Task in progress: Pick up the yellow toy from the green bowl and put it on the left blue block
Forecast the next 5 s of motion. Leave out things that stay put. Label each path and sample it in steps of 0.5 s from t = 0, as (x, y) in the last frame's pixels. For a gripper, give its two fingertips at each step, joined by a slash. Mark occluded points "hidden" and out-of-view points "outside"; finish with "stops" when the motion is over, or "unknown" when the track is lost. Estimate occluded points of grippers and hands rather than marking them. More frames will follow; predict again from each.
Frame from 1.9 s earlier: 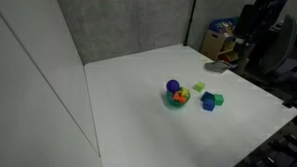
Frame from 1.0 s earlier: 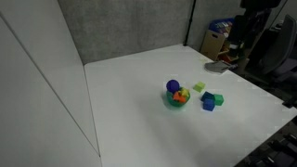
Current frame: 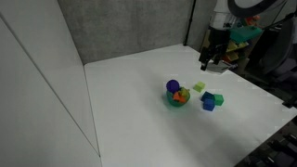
yellow star toy: (184, 92) (184, 92) (184, 92) (184, 92) (184, 92) (184, 92) (185, 93) (183, 94) (182, 92) (185, 86) (190, 80)
gripper: (216, 65)/(204, 70) (205, 71)/(194, 76) (197, 77)/(187, 81) (197, 77)/(186, 82) (193, 81)/(183, 85) (191, 84)/(181, 89) (189, 88)/(183, 92) (186, 90)/(185, 91) (184, 90)/(183, 90) (183, 82)/(182, 83) (191, 76)/(190, 77)

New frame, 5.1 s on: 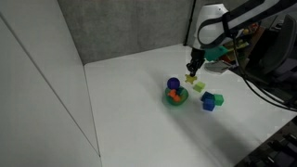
yellow star toy: (191, 79) (208, 84) (216, 93) (215, 97) (214, 99) stops
gripper: (194, 76)/(192, 76) (211, 80)/(210, 81) (219, 89)/(217, 90) (218, 92)/(217, 93) (216, 95)/(215, 96) (216, 96)/(215, 97) (216, 96)/(215, 97) (217, 95)/(214, 98) (216, 89)/(207, 95) (213, 82)/(203, 90) (223, 76)/(212, 83)

